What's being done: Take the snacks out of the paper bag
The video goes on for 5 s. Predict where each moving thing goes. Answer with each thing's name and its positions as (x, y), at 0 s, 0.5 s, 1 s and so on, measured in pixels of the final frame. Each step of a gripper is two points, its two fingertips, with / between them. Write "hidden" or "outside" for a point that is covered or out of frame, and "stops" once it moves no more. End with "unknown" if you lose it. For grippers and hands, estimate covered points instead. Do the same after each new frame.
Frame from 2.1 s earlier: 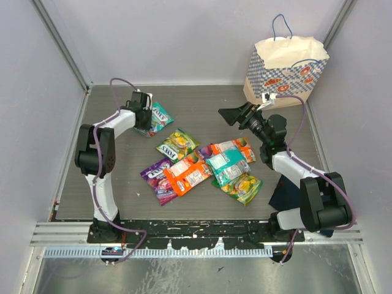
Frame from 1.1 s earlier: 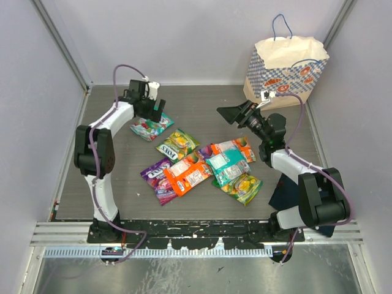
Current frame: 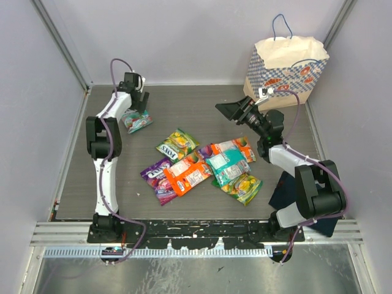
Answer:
teal Fox's candy packet: (135, 118) (134, 118) (137, 118) (125, 112) (121, 113) stops
teal Fox's candy packet: (228, 166) (228, 166) (228, 166) (228, 166) (228, 166) (228, 166) (228, 166) (228, 166) (228, 166) (227, 166) (228, 158)
robot's left gripper: (122, 106)/(140, 111) (122, 111)/(142, 108) (130, 128)/(149, 123) (119, 120)/(137, 118) (104, 122)/(123, 124) (110, 124)/(130, 123) (114, 127)/(133, 125) (194, 127)/(205, 139) (209, 148)/(218, 159) (210, 148)/(219, 159) (206, 145)/(218, 156)
robot's right gripper: (217, 105)/(224, 108) (216, 106)/(223, 109) (216, 107)/(223, 109) (216, 107)/(223, 110) (215, 107)/(222, 109) (215, 107)/(222, 109) (217, 108)/(226, 112) (244, 121)/(257, 133) (241, 155)/(254, 165) (237, 159)/(246, 166) (240, 156)/(241, 157)

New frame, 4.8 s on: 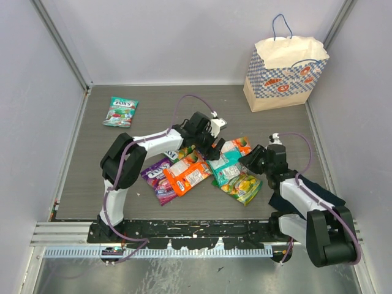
teal Fox's candy packet: (227, 166) (231, 141) (210, 100) (198, 108) (181, 123) (185, 123) (186, 123) (186, 123) (186, 123) (186, 122) (166, 120)
robot's left gripper: (209, 148)/(220, 158) (164, 113)/(182, 117) (137, 118)/(157, 118) (129, 120)/(150, 120) (124, 122)/(145, 120) (151, 125)/(170, 128) (166, 111)/(184, 113) (166, 116)/(178, 110) (176, 114)/(184, 107) (180, 111)/(181, 110) (156, 107)/(157, 107)
robot's right gripper: (239, 159)/(243, 162) (238, 133)/(238, 133) (209, 88)/(209, 88) (192, 99)/(192, 99) (170, 127)/(183, 114) (199, 110)/(213, 105) (209, 115)/(222, 114) (211, 112)/(223, 114) (209, 121)/(218, 127) (209, 121)/(217, 127) (207, 119)/(216, 124)

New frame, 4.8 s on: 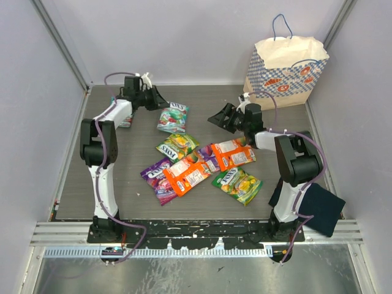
teal Fox's candy packet: (121, 111) (121, 111) (121, 111) (121, 111) (118, 111) (109, 110) (104, 110) stops
teal Fox's candy packet: (173, 118) (151, 125) (146, 126) (145, 121) (142, 115) (134, 114) (129, 113) stops
orange Fox's candy packet: (187, 173) (187, 173) (187, 173) (187, 173) (187, 173) (187, 173) (187, 173) (187, 173) (187, 173) (187, 171) (186, 154)
robot's left gripper: (167, 106)/(169, 106) (129, 107)/(145, 106) (146, 129)/(165, 133) (142, 124)/(160, 128) (139, 119)/(158, 120) (127, 116)/(146, 115) (125, 115)/(144, 113) (142, 116)/(162, 117) (138, 126)/(159, 126) (137, 130)/(158, 129) (134, 127)/(155, 126)
robot's right gripper: (208, 120)/(217, 124) (206, 117)/(215, 121) (206, 117)/(214, 121) (206, 117)/(214, 121) (206, 117)/(213, 121) (205, 118)/(213, 121) (205, 117)/(215, 122) (188, 137)/(199, 136) (199, 167)/(211, 164) (196, 167)/(205, 165) (198, 162)/(198, 161)

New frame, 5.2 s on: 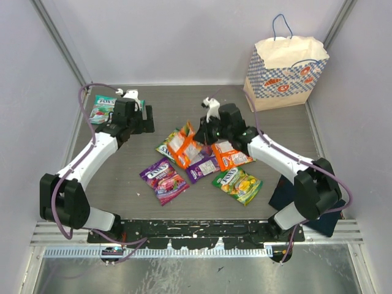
orange Fox's candy packet: (185, 145) (197, 112) (190, 116) (186, 122) (186, 122) (179, 119) (161, 111) (159, 113) stops
robot's left gripper: (131, 126)/(152, 125) (127, 125)/(148, 122) (127, 128)/(148, 126) (147, 122)/(166, 127) (177, 110)/(192, 118) (168, 116)/(186, 121) (148, 111)/(166, 112) (144, 116)/(162, 117) (147, 123)/(165, 122) stops
robot's right gripper: (194, 138)/(194, 138) (196, 88)/(196, 87) (179, 130)/(187, 120) (204, 103)/(222, 98) (214, 119)/(230, 121) (218, 120)/(232, 122) (217, 120)/(230, 122) (214, 121)/(227, 123) stops

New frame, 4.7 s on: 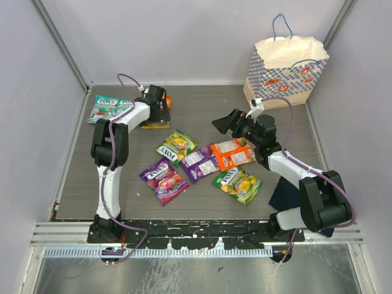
orange Fox's candy packet: (233, 154) (233, 154) (233, 154) (232, 153) (231, 152) (216, 117) (203, 111) (201, 115) (202, 115) (203, 114) (201, 112)
robot's left gripper: (146, 125)/(164, 121) (145, 125)/(163, 119) (165, 108)/(184, 110) (177, 122)/(194, 127) (177, 123)/(195, 128) (167, 121)/(186, 126) (140, 116)/(160, 114) (150, 120)/(169, 121) (192, 119)/(193, 120) (195, 132)/(195, 132) (201, 133)/(202, 134)
robot's right gripper: (213, 122)/(226, 124) (216, 123)/(229, 127) (244, 139)/(258, 151) (247, 148)/(257, 157) (246, 154)/(247, 155) (225, 115)/(225, 115) (200, 101)/(200, 101) (193, 126)/(207, 115) (207, 112)/(207, 112) (206, 114)/(206, 115) (197, 109)/(201, 110)

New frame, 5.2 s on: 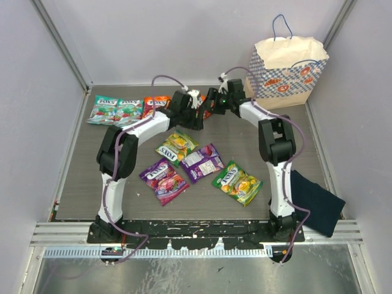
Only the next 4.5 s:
orange Fox's candy packet: (200, 111) (198, 110) (198, 110) (194, 112) (191, 113) (191, 118) (191, 117) (188, 113) (184, 111) (183, 112)
robot's left gripper: (190, 123)/(202, 126) (183, 106)/(199, 115) (187, 111)/(201, 121) (185, 119)/(202, 123) (189, 128)/(207, 126) (193, 118)/(212, 120) (183, 118)/(202, 118) (177, 114)/(195, 116) (176, 112)/(193, 118) (173, 114)/(189, 121)
robot's right gripper: (200, 108)/(209, 111) (226, 98)/(236, 101) (228, 111)/(238, 114) (234, 106)/(244, 109) (237, 105)/(247, 107) (242, 103)/(252, 105) (242, 105)/(253, 107) (241, 105)/(251, 107) (239, 106)/(249, 108) (237, 110)/(248, 115)

